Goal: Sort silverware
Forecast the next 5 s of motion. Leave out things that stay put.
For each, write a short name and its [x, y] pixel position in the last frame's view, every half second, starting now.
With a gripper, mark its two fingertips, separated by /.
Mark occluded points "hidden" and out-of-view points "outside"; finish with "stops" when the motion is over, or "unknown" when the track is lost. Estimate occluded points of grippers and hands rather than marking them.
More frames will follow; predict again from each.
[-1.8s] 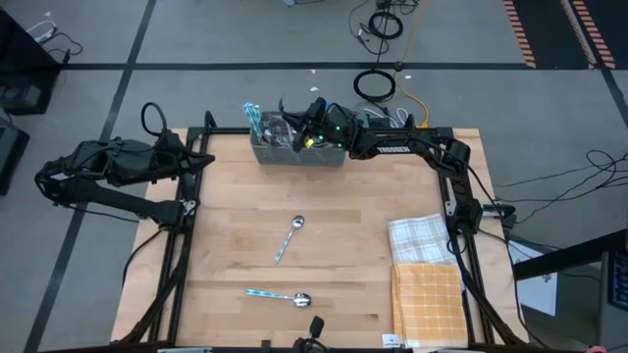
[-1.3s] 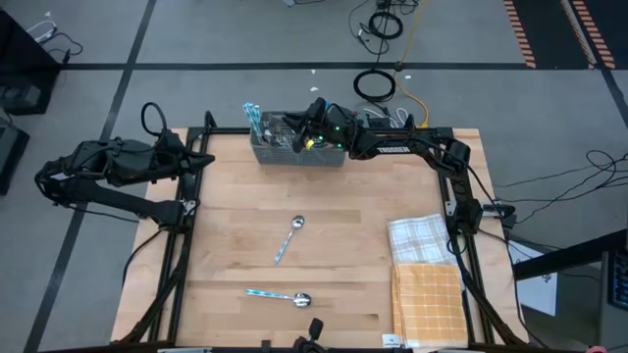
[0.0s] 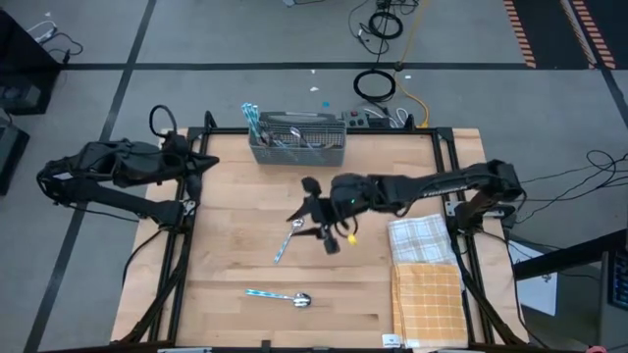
blue-handled spoon: [289, 238] [289, 238] [290, 239] [295, 240] [300, 241] [309, 241] [325, 238] [341, 235] [342, 234] [343, 232] [319, 175]
robot's left gripper: [219, 159]/[219, 160] [226, 164]/[226, 165] [231, 166]/[232, 167] [231, 169]/[231, 170] [230, 173]/[230, 174] stops
robot's right gripper: [291, 232]/[288, 219] [293, 258]/[289, 246] [302, 258]/[297, 248] [286, 239]/[282, 228] [283, 227]/[280, 217] [317, 234]/[314, 228] [322, 216]/[323, 209] [331, 223]/[337, 211] [330, 227]/[336, 217] [333, 228]/[338, 222] [313, 211]/[313, 211]

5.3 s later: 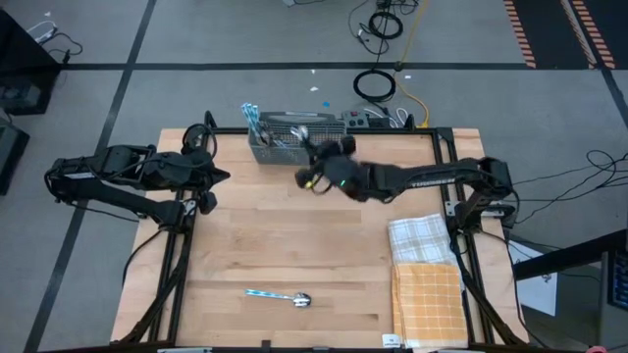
blue-handled spoon: [300, 133] [298, 115] [302, 102] [318, 98] [318, 115] [316, 120] [314, 124] [311, 134] [309, 140] [308, 144] [307, 146]
robot's left gripper: [228, 174]/[229, 176] [228, 173]/[228, 174] [227, 167]/[227, 168] [228, 150]/[229, 151] [226, 145]/[227, 146] stops
robot's right gripper: [307, 147]/[307, 147] [294, 106]/[294, 106] [297, 96]/[297, 96] [316, 86]/[316, 86] [319, 106]/[319, 106] [314, 110]/[314, 110] [312, 118]/[313, 115] [311, 120]/[313, 114] [316, 129]/[318, 123] [322, 136]/[322, 131] [320, 171]/[321, 170]

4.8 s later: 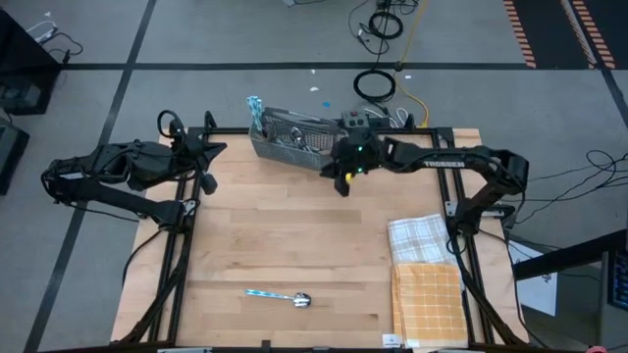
large blue-handled spoon: [281, 297] [281, 297] [281, 297] [281, 297] [281, 297] [281, 297] [281, 297] [285, 292] [303, 250] [326, 179] [333, 151]
robot's left gripper: [225, 144]/[226, 145] [225, 144]/[226, 145] [225, 144]/[226, 145] [225, 144]/[226, 145] [228, 150]/[229, 151] [229, 162]/[230, 163] stops
robot's right gripper: [319, 172]/[320, 169] [325, 161]/[325, 160] [334, 145]/[334, 145] [315, 180]/[315, 180] [310, 244]/[311, 240] [291, 278]/[291, 270] [286, 300]/[286, 292] [294, 294]/[294, 293] [310, 252]/[310, 251] [337, 178]/[337, 178] [352, 121]/[352, 121]

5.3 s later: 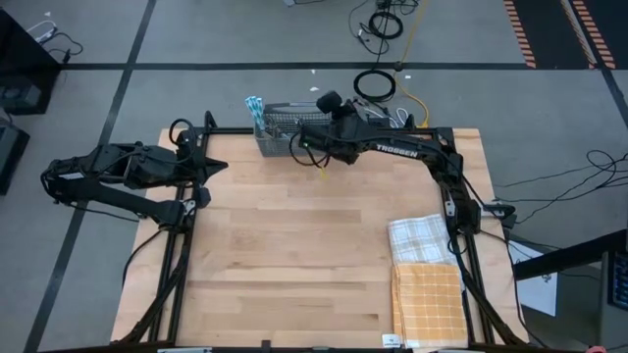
robot's left gripper: [226, 164]/[227, 165] [226, 164]/[227, 165] [225, 164]/[226, 165] [225, 164]/[226, 165] [227, 162]/[227, 164] [194, 156]/[194, 158] [166, 151]/[166, 152] [197, 168]/[197, 169] [212, 177]/[213, 178] [240, 197]/[240, 197] [244, 202]/[244, 202]
robot's right gripper: [352, 102]/[352, 102] [345, 108]/[345, 108] [335, 121]/[335, 121] [333, 128]/[328, 124] [331, 100]/[329, 93] [350, 167]/[352, 158] [385, 189]/[386, 182] [396, 191]/[396, 184] [392, 197]/[392, 190] [392, 201]/[391, 194] [391, 207]/[390, 199]

